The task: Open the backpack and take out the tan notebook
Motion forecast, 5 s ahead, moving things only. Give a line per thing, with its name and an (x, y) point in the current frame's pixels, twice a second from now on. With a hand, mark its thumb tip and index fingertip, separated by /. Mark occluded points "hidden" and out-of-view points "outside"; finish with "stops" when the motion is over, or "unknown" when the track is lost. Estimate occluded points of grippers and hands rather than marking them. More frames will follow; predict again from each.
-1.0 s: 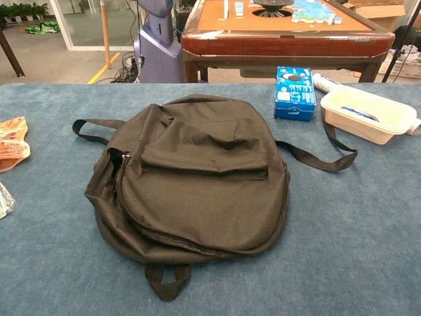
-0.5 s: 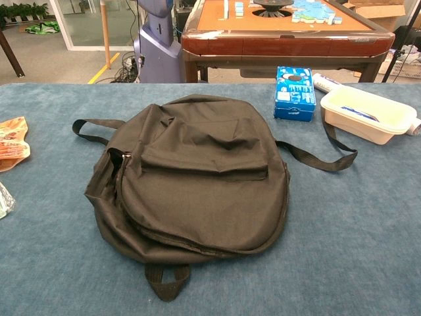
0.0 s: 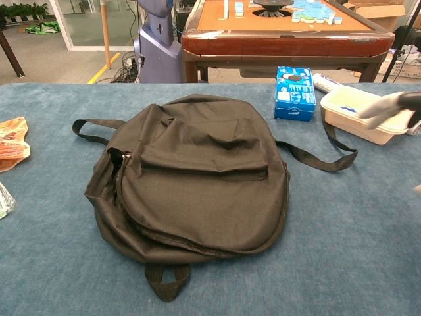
black backpack: (191, 180) (191, 180) (191, 180) (191, 180) (190, 180) (189, 180) (187, 179) (189, 172) stops
left robot hand: outside outside outside outside outside outside outside (29, 127)/(55, 112) (111, 167)/(137, 151) (133, 190)/(183, 160) (137, 202)/(193, 169)
right robot hand: (414, 189)/(360, 115) (286, 230)/(228, 147) (217, 245)/(167, 166) (186, 248)/(144, 176) (193, 224)/(161, 173) (199, 203)/(183, 180) (207, 152)/(203, 145) (215, 97)/(214, 92) (218, 89)/(217, 83) (222, 93)/(220, 86) (224, 96)/(222, 90)

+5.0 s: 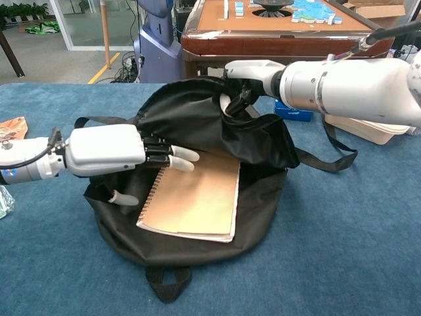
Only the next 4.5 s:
black backpack: (191, 171) (191, 172) (193, 171) (195, 170) (194, 175) (194, 179) stops
tan spiral notebook: (194, 194) (195, 194) (210, 194) (217, 191) (200, 162) (134, 113) (67, 67) (73, 67) (111, 106) (129, 136)
left robot hand: (137, 202)/(192, 169) (145, 208)/(201, 175) (169, 214)/(206, 195) (182, 202)/(195, 196) (168, 151)/(181, 140) (114, 83)/(125, 71) (62, 29)/(72, 19) (82, 35)/(89, 26) (132, 92)/(142, 75) (150, 136)/(170, 105)
right robot hand: (224, 96)/(222, 90) (225, 99)/(223, 92) (230, 96)/(228, 89) (235, 93)/(233, 86) (232, 103)/(231, 97) (228, 144)/(210, 111) (252, 168)/(212, 98) (303, 139)/(261, 60) (340, 125)/(300, 43) (358, 122)/(320, 40)

